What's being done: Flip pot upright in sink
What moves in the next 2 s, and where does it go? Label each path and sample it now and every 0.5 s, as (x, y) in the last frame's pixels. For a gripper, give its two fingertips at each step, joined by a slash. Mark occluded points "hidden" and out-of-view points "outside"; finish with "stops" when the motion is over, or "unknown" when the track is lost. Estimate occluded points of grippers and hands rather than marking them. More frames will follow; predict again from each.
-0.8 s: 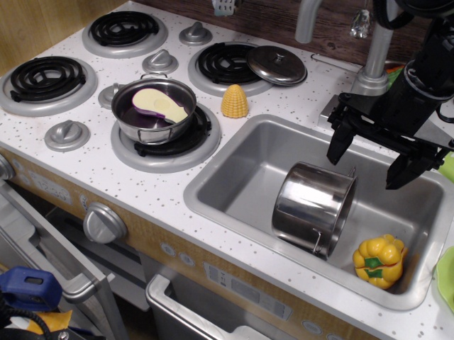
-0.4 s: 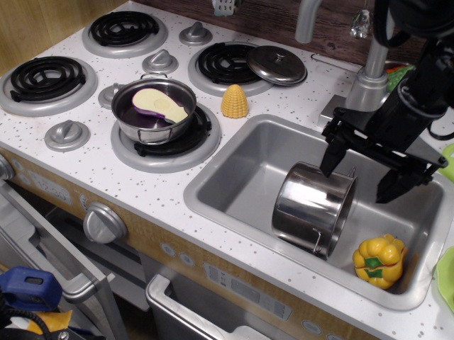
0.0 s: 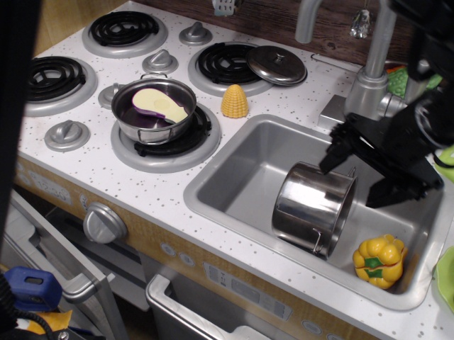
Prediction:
black robot gripper: (323, 173)/(367, 205) (313, 173)/(349, 200) (302, 174)/(330, 194) (291, 175)/(311, 188) (278, 186)/(294, 195)

